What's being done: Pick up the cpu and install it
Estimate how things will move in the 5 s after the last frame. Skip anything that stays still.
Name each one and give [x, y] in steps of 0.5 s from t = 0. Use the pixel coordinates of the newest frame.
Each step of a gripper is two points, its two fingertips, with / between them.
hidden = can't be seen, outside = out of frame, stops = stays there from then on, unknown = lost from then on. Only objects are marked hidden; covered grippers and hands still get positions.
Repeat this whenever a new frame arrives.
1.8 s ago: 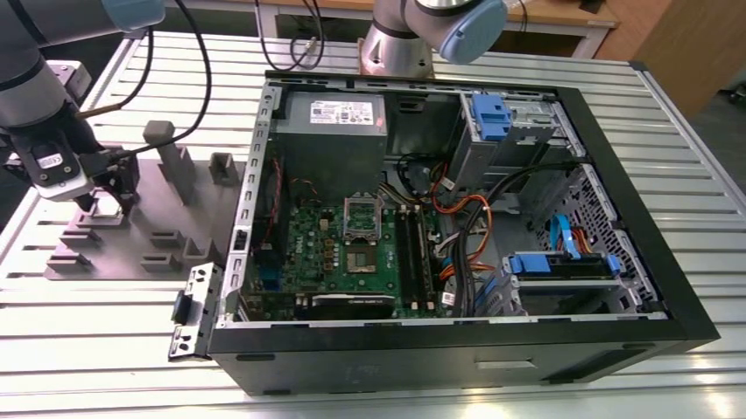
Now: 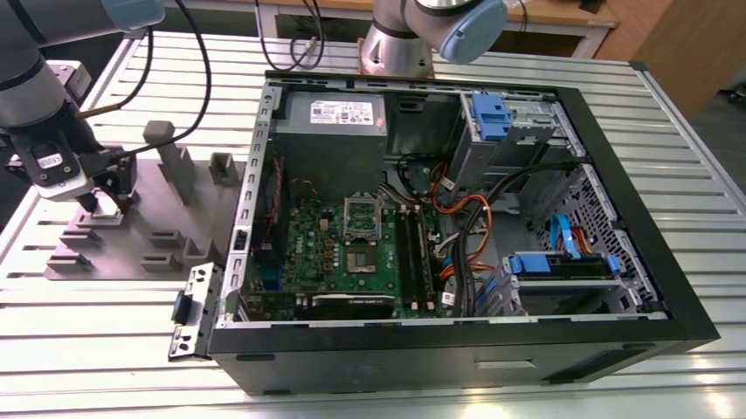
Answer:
silver square CPU: [107, 206] [107, 206] [107, 205] [105, 203] [104, 200] [100, 197] [98, 195] [97, 193] stops
gripper: [131, 213]/[103, 213] [131, 213]/[103, 214] [131, 213]/[103, 213] [130, 211]/[101, 211] [128, 208]/[99, 209] [126, 205]/[97, 206] [123, 202]/[94, 203] [121, 200]/[92, 200] stops

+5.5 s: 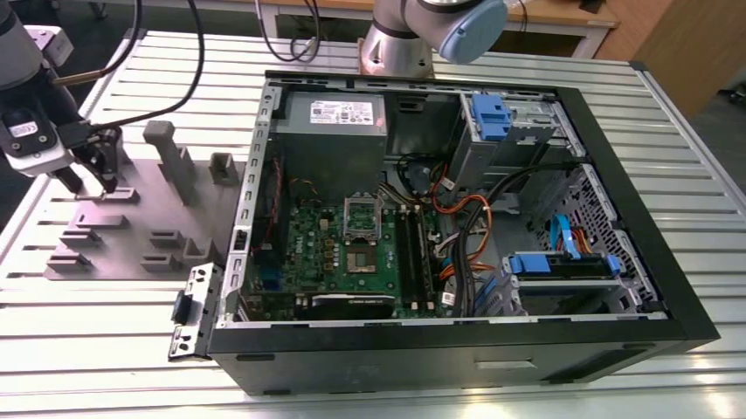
silver square CPU: [93, 187] [92, 186] [91, 185] [89, 184] [88, 182] [87, 181] [86, 179] stops
gripper: [117, 195]/[87, 196] [116, 193]/[85, 193] [115, 192]/[85, 192] [114, 191]/[84, 192] [113, 190]/[83, 190] [112, 189]/[82, 189] [112, 188]/[81, 188] stops

